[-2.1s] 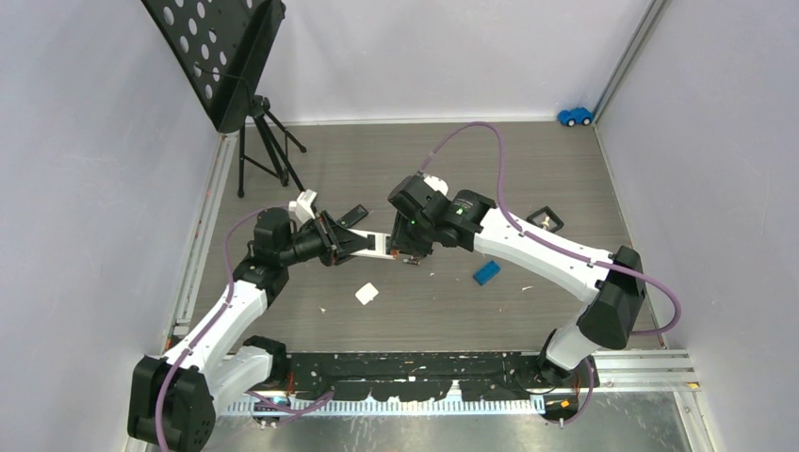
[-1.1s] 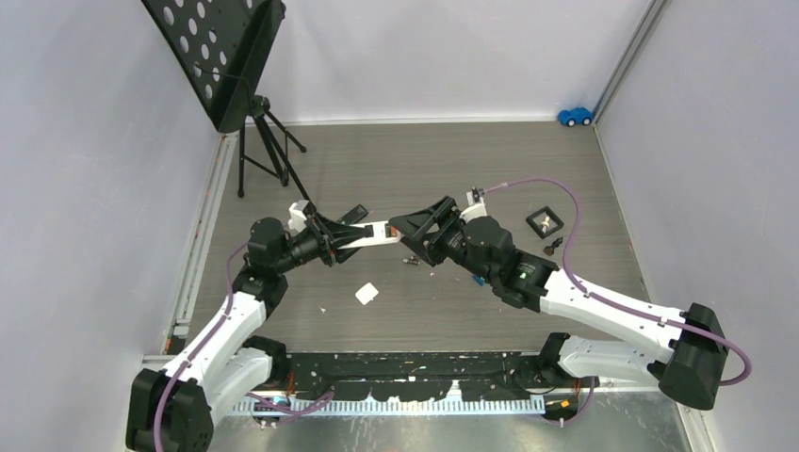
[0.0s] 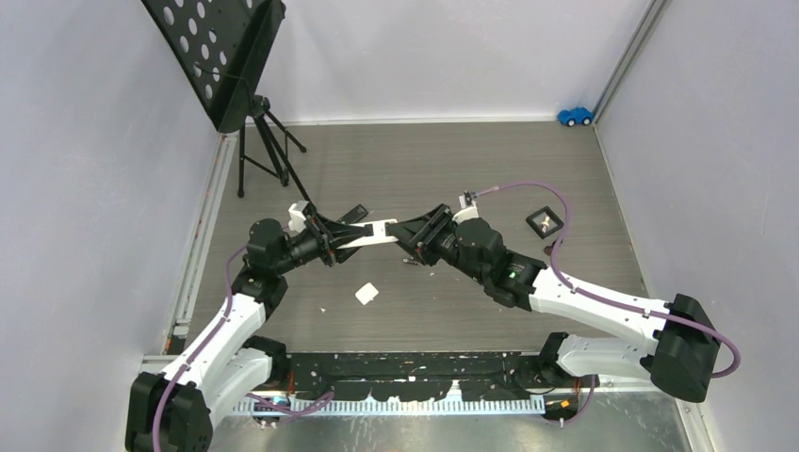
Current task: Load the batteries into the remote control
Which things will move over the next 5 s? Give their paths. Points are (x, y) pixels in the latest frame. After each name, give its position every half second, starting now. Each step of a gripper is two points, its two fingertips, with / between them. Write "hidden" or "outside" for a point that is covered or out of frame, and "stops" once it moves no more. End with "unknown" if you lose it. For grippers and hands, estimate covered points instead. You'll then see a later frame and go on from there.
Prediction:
white remote control with red face: (371, 232) (370, 230) (372, 232) (376, 236) (376, 239) (374, 238) (340, 237) (305, 244) (297, 246) stops
robot's left gripper: (370, 235)/(369, 230) (370, 233)/(369, 228) (370, 230)/(369, 226) (374, 237)/(375, 235) (375, 239)/(375, 238) (373, 239)/(374, 238) (345, 235)/(349, 233) (299, 249)/(304, 247) stops
robot's right gripper: (389, 228)/(394, 236) (388, 226)/(392, 233) (386, 224)/(389, 232) (388, 241)/(398, 246) (396, 246)/(401, 247) (395, 242)/(398, 242) (394, 247)/(413, 252) (361, 269)/(367, 271) (361, 280)/(368, 283) (361, 285)/(367, 288) (364, 287)/(364, 287)

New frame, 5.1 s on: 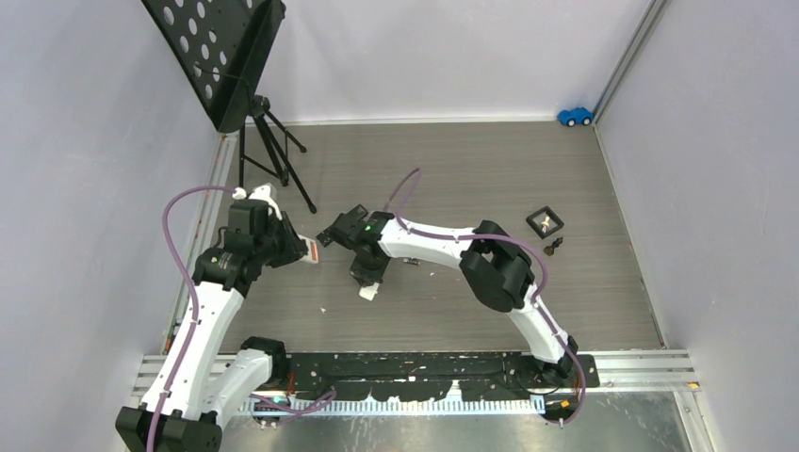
white remote control with red face: (298, 246) (335, 238) (362, 236) (368, 238) stops
white battery cover: (368, 290) (379, 249) (382, 231) (378, 233) (377, 236) (377, 235) (377, 234) (380, 236) (384, 241) stops
robot's left gripper: (299, 248)/(305, 247) (332, 241)/(337, 239) (362, 235)/(363, 233) (365, 241)/(366, 238) stops
robot's right gripper: (366, 283)/(366, 283) (377, 230)/(377, 230) (382, 229)/(382, 229) (377, 228)/(377, 228) (376, 232)/(376, 232) (378, 228)/(378, 228) (377, 227)/(377, 227) (383, 228)/(384, 230) (394, 237)/(395, 239) (394, 238)/(399, 245) (392, 239)/(401, 249)

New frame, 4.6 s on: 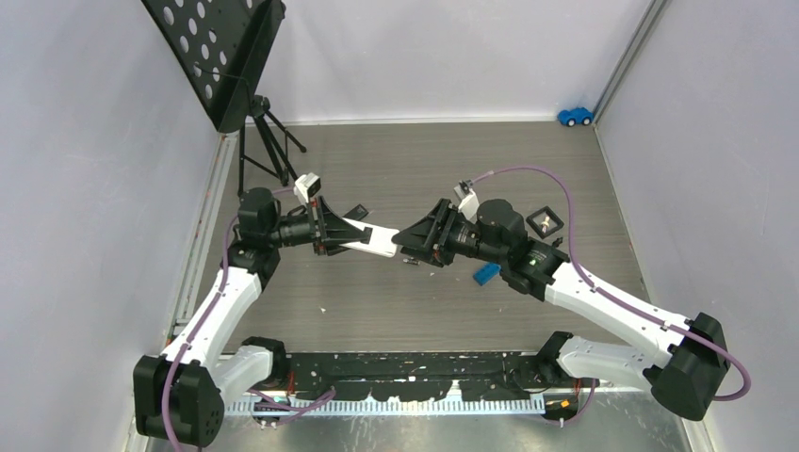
white remote control with red face: (370, 237) (369, 237) (366, 233) (364, 226) (365, 229) (363, 236) (362, 242) (365, 238) (367, 235) (392, 218) (447, 200)
robot's left gripper: (367, 239)/(367, 236) (367, 239)/(367, 235) (366, 237)/(366, 234) (363, 226)/(363, 222) (371, 240)/(372, 238) (368, 246)/(368, 246) (365, 245)/(365, 246) (364, 242)/(364, 243) (366, 241)/(366, 242) (342, 226)/(363, 222) (325, 241)/(353, 235)
robot's right gripper: (394, 239)/(402, 248) (391, 239)/(398, 248) (391, 237)/(393, 240) (381, 224)/(383, 227) (383, 238)/(391, 245) (392, 265)/(397, 258) (381, 260)/(383, 257) (377, 259)/(378, 257) (370, 254)/(370, 252) (389, 235)/(393, 234) (470, 209)/(476, 208)

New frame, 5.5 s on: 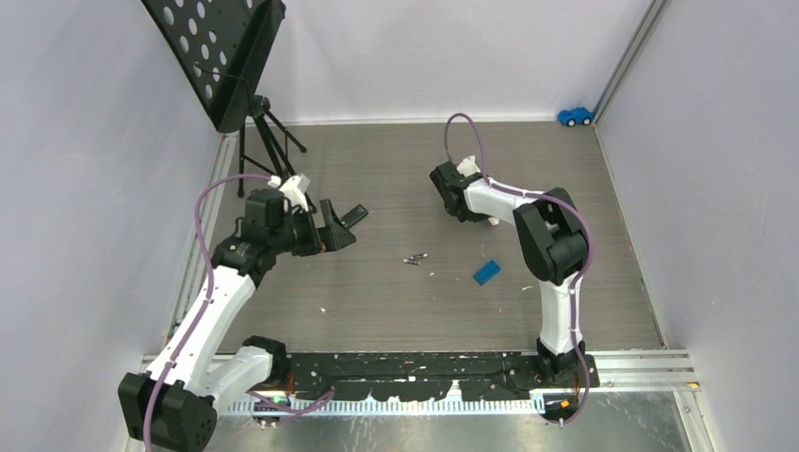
black remote control: (342, 225) (342, 225) (342, 225) (341, 225) (343, 225) (352, 226) (356, 227) (385, 228) (401, 217) (400, 210) (394, 212)
robot's left gripper: (325, 242)/(354, 237) (328, 242)/(358, 233) (337, 229)/(368, 224) (325, 215)/(358, 216) (335, 224)/(360, 224) (346, 231)/(361, 231) (350, 236)/(363, 235) (382, 234)/(392, 230) (401, 223)/(407, 217) (405, 213)/(409, 206) (394, 218)/(406, 207)
robot's right gripper: (494, 213)/(499, 211) (480, 220)/(493, 214) (459, 231)/(479, 226) (447, 238)/(468, 238) (444, 247)/(464, 249) (443, 248)/(462, 252) (436, 250)/(452, 255) (402, 242)/(416, 250) (391, 232)/(401, 242) (390, 229)/(393, 236) (386, 246)/(397, 245)

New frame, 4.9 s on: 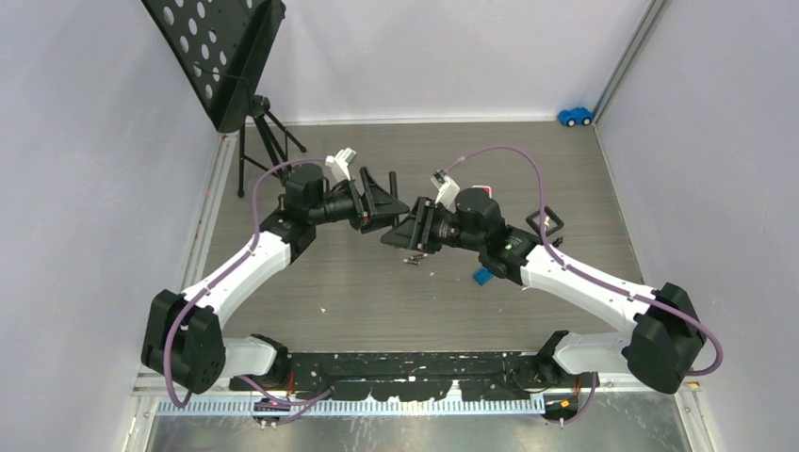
black remote control: (395, 207) (392, 225) (393, 233) (397, 240) (395, 253) (383, 236) (404, 196) (410, 180) (414, 206) (412, 237) (409, 239)
black battery cover: hidden (383, 205) (382, 210) (388, 215) (386, 226) (381, 207) (418, 172) (428, 160) (438, 192) (439, 228) (436, 232)
robot's left gripper: (398, 220)/(408, 208) (389, 224)/(398, 218) (392, 228)/(393, 227) (397, 237)/(398, 236) (394, 250)/(395, 252) (396, 232)/(398, 239) (391, 202)/(392, 200) (396, 193)/(396, 192) (396, 220)/(396, 220) (393, 244)/(393, 245) (391, 244)/(391, 247)
robot's right gripper: (383, 239)/(392, 241) (396, 257)/(409, 250) (398, 260)/(412, 251) (402, 254)/(419, 240) (384, 230)/(390, 225) (377, 208)/(378, 208) (425, 167)/(426, 168) (425, 154)/(425, 155) (422, 174)/(430, 175) (416, 228)/(418, 222) (418, 232)/(418, 231)

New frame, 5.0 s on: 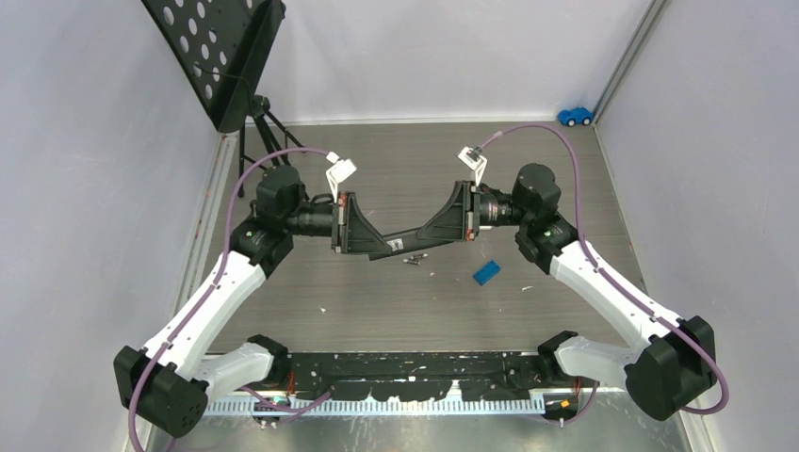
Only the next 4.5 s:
black remote control: (409, 241) (400, 219) (391, 197) (388, 189) (393, 200) (395, 205) (384, 196) (379, 192) (377, 191) (381, 211)
black battery cover: (437, 234) (426, 219) (415, 204) (412, 199) (418, 211) (420, 215) (410, 203) (411, 196) hidden (383, 172)
robot's left gripper: (391, 246)/(391, 247) (392, 214)/(396, 211) (383, 184)/(383, 177) (378, 175)/(378, 174) (380, 182)/(380, 179) (383, 192)/(382, 189) (372, 184)/(371, 181) (369, 183)/(369, 180) (368, 180)/(367, 177) (370, 201)/(371, 198)
robot's right gripper: (418, 233)/(418, 232) (418, 194)/(419, 194) (398, 188)/(399, 189) (395, 186)/(397, 188) (398, 197)/(399, 199) (403, 205)/(404, 208) (410, 202)/(414, 208) (415, 210)/(417, 213) (412, 212)/(419, 218) (414, 220)/(425, 226)

